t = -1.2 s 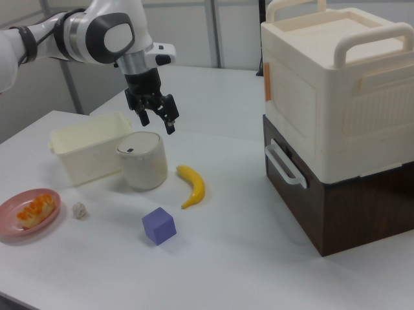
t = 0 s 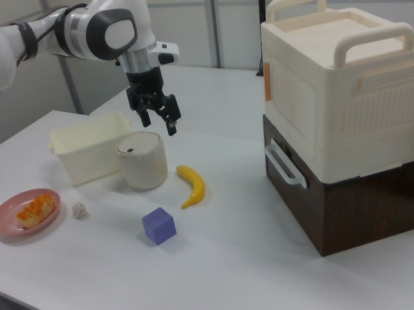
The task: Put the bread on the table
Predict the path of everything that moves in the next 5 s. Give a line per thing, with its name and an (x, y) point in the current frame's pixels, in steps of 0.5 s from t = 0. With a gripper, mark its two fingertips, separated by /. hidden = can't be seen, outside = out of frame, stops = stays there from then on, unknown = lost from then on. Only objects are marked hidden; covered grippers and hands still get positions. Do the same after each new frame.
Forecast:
bread roll: (36, 211) (36, 211) (36, 211) (36, 211) (36, 211) (36, 211) (34, 208) (33, 205) (31, 202) (63, 192) (102, 191)
gripper: (173, 134)/(150, 127) (172, 135)/(147, 129) (166, 140)/(140, 134) (133, 150)/(107, 145) (101, 164)/(76, 160) (60, 175)/(36, 171) (47, 198)/(23, 194) (47, 211)/(28, 208) (44, 207)/(29, 206) (71, 179)/(55, 178) (115, 192)/(98, 191)

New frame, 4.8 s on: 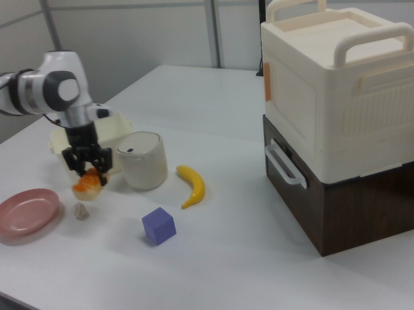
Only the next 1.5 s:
bread roll: (91, 183) (127, 206) (133, 211) (133, 211)
gripper: (105, 185)/(88, 185) (129, 199)/(103, 198) (151, 155)/(126, 153) (163, 138)/(138, 133)

